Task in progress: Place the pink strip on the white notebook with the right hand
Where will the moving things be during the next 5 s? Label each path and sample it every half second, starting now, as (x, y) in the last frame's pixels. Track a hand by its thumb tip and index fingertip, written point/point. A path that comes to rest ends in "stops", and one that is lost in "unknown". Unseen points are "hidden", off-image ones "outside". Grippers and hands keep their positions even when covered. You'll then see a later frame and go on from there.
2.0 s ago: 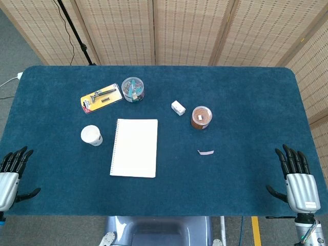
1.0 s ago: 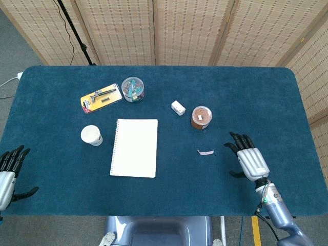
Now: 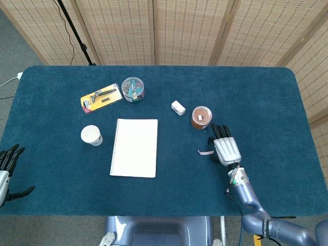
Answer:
pink paper strip: (206, 153) (206, 153) (205, 153) (204, 153) (194, 151) (172, 149) (151, 151) (138, 160) (132, 168) (136, 168) (140, 165)
right robot hand: (211, 157)/(209, 143) (211, 155)/(210, 148) (209, 154)/(208, 150) (207, 154)/(207, 150) (198, 153)/(197, 148) (177, 150)/(173, 142) (156, 152)/(151, 143) (142, 159)/(137, 152) (137, 166)/(130, 159) (139, 166)/(132, 159) (142, 161)/(133, 154)

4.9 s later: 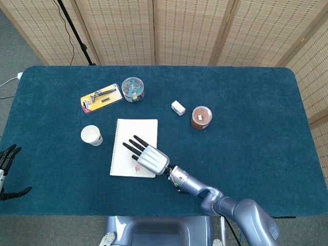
left robot hand: (32, 187)/(22, 148) (35, 187)/(26, 148) (44, 181)/(40, 142) (62, 172)/(60, 154) (80, 172)/(75, 159) (90, 175)/(104, 152) (107, 181)/(119, 160) (124, 185)/(130, 164) (135, 186)/(134, 165) (138, 187)/(137, 166) (138, 189)/(137, 168)
right robot hand: (140, 163)/(132, 157) (150, 152)/(136, 141) (192, 141)/(176, 120) (247, 141)/(239, 109) (274, 163)/(280, 127) (274, 173)/(285, 137) (273, 173)/(285, 137) stops

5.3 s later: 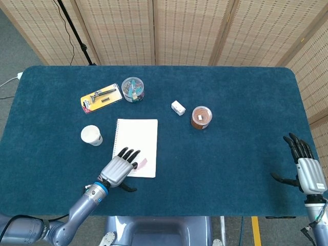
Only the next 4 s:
left robot hand: (137, 190)/(135, 169) (136, 190)/(134, 169) (135, 190)/(133, 169) (136, 190)/(134, 170) (136, 191)/(134, 170) (136, 190)/(133, 169) (136, 189)/(133, 169) (135, 186)/(133, 164) (130, 178)/(131, 149)

